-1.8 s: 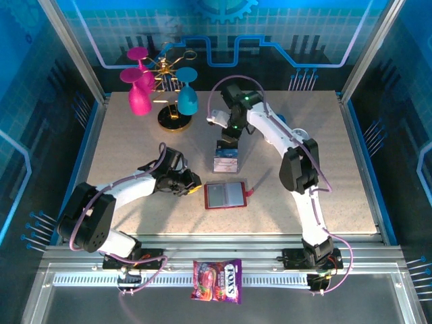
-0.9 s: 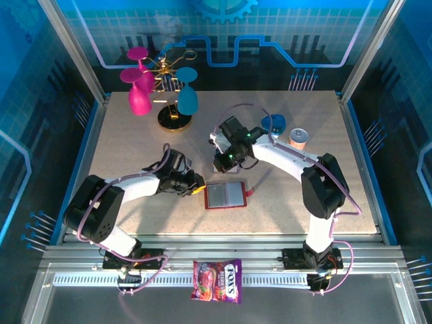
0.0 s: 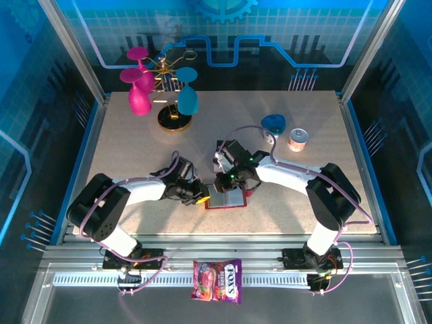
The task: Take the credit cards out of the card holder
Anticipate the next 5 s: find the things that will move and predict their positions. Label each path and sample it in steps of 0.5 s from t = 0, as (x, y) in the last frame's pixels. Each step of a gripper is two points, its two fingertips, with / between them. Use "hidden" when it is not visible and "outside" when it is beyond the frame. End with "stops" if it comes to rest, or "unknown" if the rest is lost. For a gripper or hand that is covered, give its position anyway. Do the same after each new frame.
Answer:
robot's left gripper: (207, 198)/(209, 197) (206, 199)/(207, 199) (206, 199)/(207, 199) (206, 199)/(207, 199) (206, 199)/(207, 199) (208, 191)/(210, 189) (210, 196)/(214, 193) (211, 195)/(215, 193) (213, 195)/(216, 193) (216, 188)/(220, 185) (223, 184)/(230, 179)
robot's right gripper: (217, 189)/(218, 189) (215, 192)/(216, 192) (216, 196)/(216, 196) (218, 196)/(220, 196) (221, 196)/(224, 196) (222, 195)/(225, 196) (223, 195)/(225, 196) (223, 195)/(225, 195) (223, 195)/(225, 195) (226, 188)/(230, 189) (236, 188)/(239, 189)

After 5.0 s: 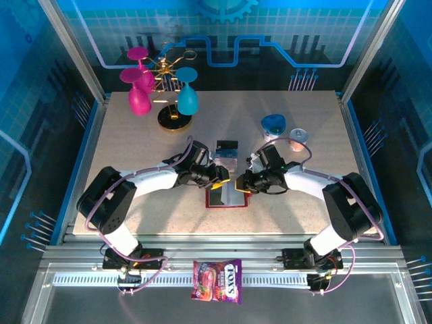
robot's left gripper: (223, 184)/(229, 179) (225, 186)/(234, 181) (229, 189)/(238, 183) (230, 192)/(240, 186) (231, 192)/(241, 186) (228, 191)/(237, 186) (216, 194)/(225, 188) (211, 194)/(216, 190) stops
robot's right gripper: (236, 188)/(239, 189) (240, 189)/(243, 190) (244, 185)/(248, 187) (245, 185)/(250, 187) (245, 186)/(249, 188) (242, 187)/(246, 189) (230, 188)/(234, 190) (221, 189)/(225, 189) (220, 192)/(223, 192) stops

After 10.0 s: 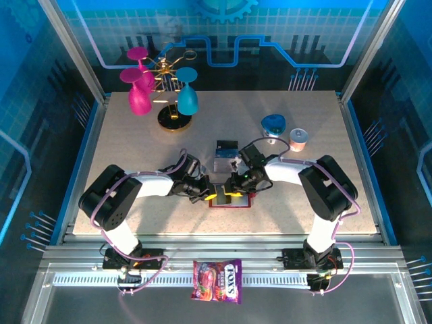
black credit card: (224, 194) (226, 194) (228, 194) (233, 193) (235, 192) (236, 185) (236, 174) (240, 158) (238, 145) (232, 142) (230, 142)
red card holder: (230, 195) (230, 195) (230, 195) (230, 195) (230, 195) (227, 194) (223, 194) stops
robot's left gripper: (215, 195)/(216, 195) (216, 195)/(216, 195) (216, 195)/(216, 195) (216, 195)/(216, 195) (215, 196)/(215, 196) (211, 197)/(211, 197) (207, 196)/(208, 195) (204, 192)/(206, 191) (197, 185)/(199, 184) (193, 187)/(195, 186) (191, 188)/(193, 186)
robot's right gripper: (226, 193)/(230, 194) (227, 193)/(229, 194) (232, 192)/(233, 193) (238, 193)/(240, 194) (239, 191)/(240, 191) (239, 183)/(239, 183) (240, 173)/(240, 173) (242, 160)/(243, 159) (241, 144)/(241, 144) (236, 138)/(236, 137) (230, 141)/(230, 140)

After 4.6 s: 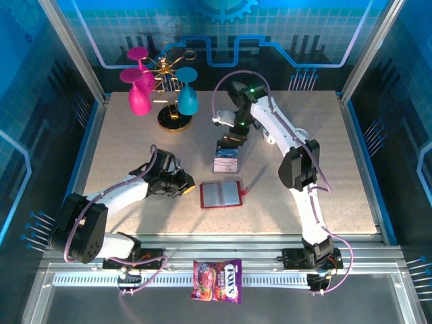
robot's left gripper: (192, 187)/(194, 185) (190, 188)/(192, 187) (189, 188)/(191, 186) (187, 188)/(191, 185) (176, 186)/(192, 175) (162, 170)/(183, 162) (142, 160)/(166, 157) (137, 158)/(160, 157) (139, 153)/(161, 152) stops
robot's right gripper: (234, 138)/(234, 138) (230, 141)/(230, 141) (228, 143)/(228, 141) (227, 140)/(228, 135) (235, 152)/(240, 131) (250, 163)/(260, 143) (267, 162)/(286, 149) (269, 153)/(291, 145) (280, 156)/(302, 152) (278, 153)/(300, 150) (278, 153)/(300, 149)

